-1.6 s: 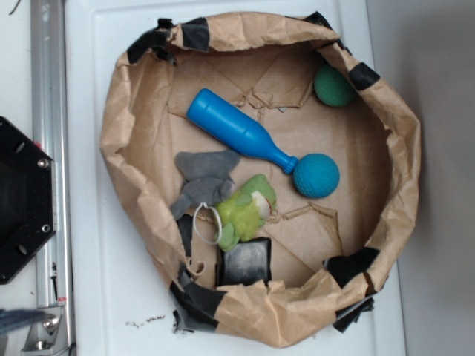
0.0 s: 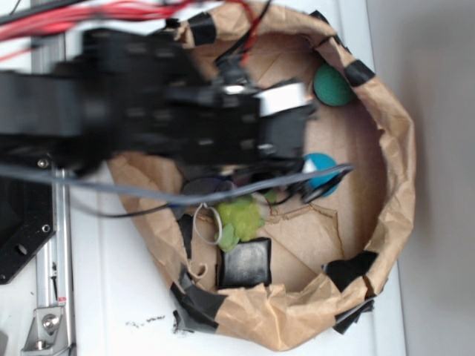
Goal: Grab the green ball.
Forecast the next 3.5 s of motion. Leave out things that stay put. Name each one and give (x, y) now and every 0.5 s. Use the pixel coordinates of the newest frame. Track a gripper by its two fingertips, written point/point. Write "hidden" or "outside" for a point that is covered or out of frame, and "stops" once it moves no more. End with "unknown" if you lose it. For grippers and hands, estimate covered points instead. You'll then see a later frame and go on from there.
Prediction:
blue dimpled ball: (316, 176) (327, 159) (332, 152) (330, 161) (329, 165) hidden hidden (320, 155)
robot's right gripper: (261, 113)/(297, 171) (295, 78)/(326, 135) (304, 63)/(338, 116) (287, 77)/(321, 133) (300, 92)/(337, 149) (334, 86)/(365, 142) (330, 86)/(352, 121) (301, 95)/(314, 118)

